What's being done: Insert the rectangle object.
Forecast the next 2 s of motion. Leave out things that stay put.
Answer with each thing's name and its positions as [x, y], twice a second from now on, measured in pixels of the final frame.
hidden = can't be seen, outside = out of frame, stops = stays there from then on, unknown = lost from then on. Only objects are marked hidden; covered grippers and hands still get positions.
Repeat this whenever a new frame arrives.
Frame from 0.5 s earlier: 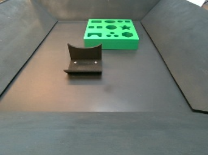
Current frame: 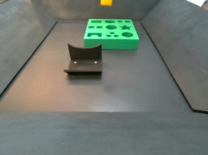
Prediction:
yellow rectangular peg: [106, 1] [101, 4] [97, 7] [96, 8] [96, 10]

